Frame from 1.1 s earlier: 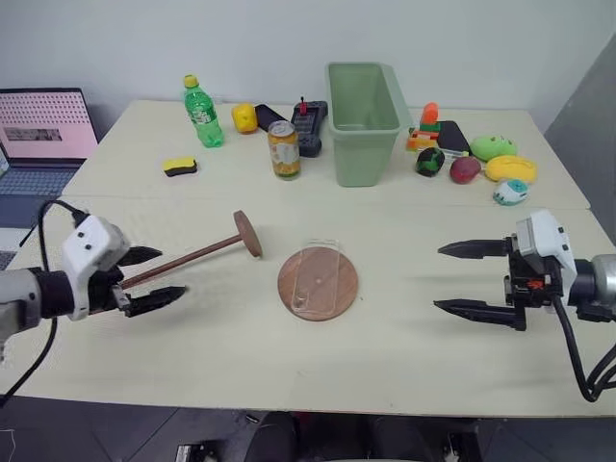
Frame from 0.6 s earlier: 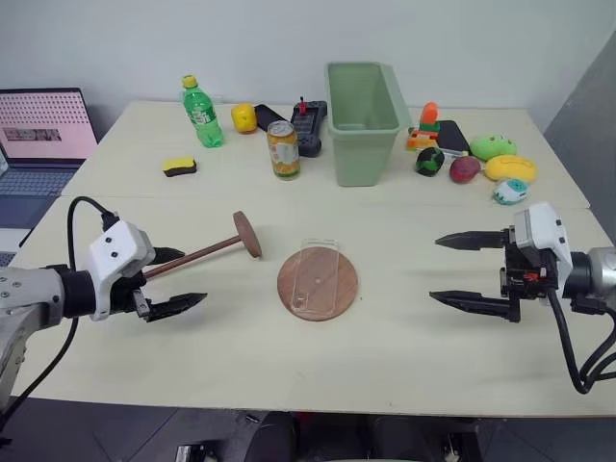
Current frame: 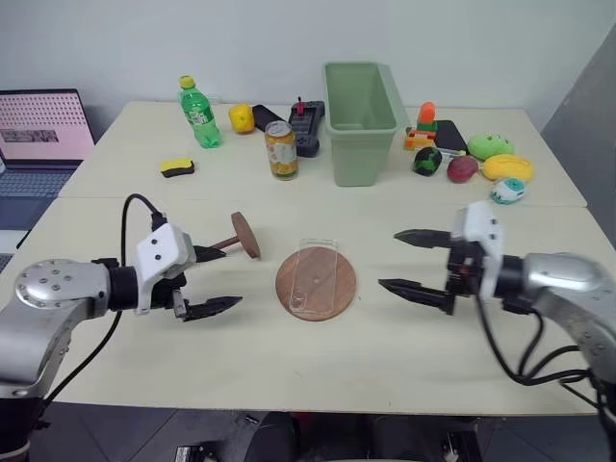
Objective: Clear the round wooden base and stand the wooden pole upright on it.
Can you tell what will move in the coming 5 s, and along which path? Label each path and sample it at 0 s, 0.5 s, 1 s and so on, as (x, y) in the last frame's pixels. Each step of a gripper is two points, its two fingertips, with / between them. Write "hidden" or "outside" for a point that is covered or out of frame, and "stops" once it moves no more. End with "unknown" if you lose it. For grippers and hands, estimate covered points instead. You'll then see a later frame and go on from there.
clear plastic phone case: (315, 277) (315, 277) (315, 277) (313, 273) (307, 249) (486, 272) (517, 279) (521, 285) (521, 285) hidden hidden
left gripper: (227, 254)/(244, 298) (246, 257)/(259, 301) (248, 251)/(262, 295) (253, 245)/(268, 289) (263, 239)/(277, 282) (366, 229)/(371, 281) (387, 232)/(389, 286) (361, 229)/(364, 281) (243, 215)/(253, 261) (195, 232)/(202, 273) (212, 236)/(216, 269)
right gripper: (393, 236)/(377, 281) (346, 244)/(322, 274) (338, 234)/(317, 250) (334, 235)/(324, 241) (339, 219)/(334, 221) (539, 249)/(533, 256) (577, 248)/(564, 254) (562, 241)/(542, 254) (423, 242)/(412, 285) (356, 257)/(355, 307) (350, 258)/(347, 308)

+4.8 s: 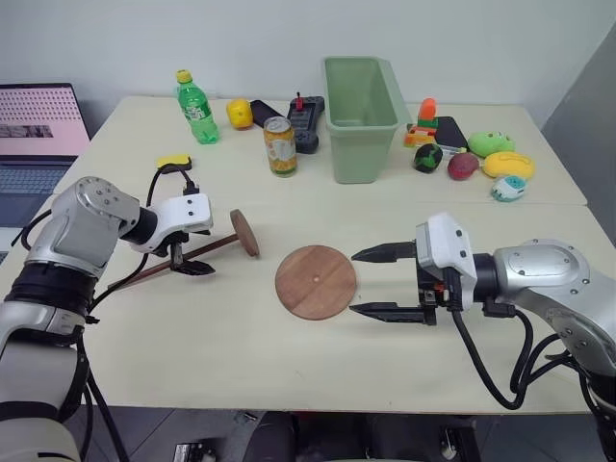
wooden pole with round cap: (206, 250) (207, 250) (220, 219) (273, 108) (323, 150) (334, 167) (333, 175) (336, 177) (332, 182) (325, 189) (318, 195)
left gripper: (211, 233)/(216, 270) (213, 241)/(216, 265) (224, 223)/(227, 233) (280, 135)/(285, 143) (333, 172)/(339, 181) (344, 187)/(349, 195) (342, 193)/(348, 200) (345, 193)/(351, 201) (341, 198)/(347, 205) (335, 204)/(341, 212) (329, 210)/(336, 218)
right gripper: (350, 258)/(348, 307) (351, 259)/(347, 310) (357, 260)/(353, 310) (377, 264)/(369, 313) (377, 270)/(364, 316) (373, 268)/(359, 312) (373, 270)/(360, 313) (375, 273)/(362, 317) (375, 275)/(361, 319) stops

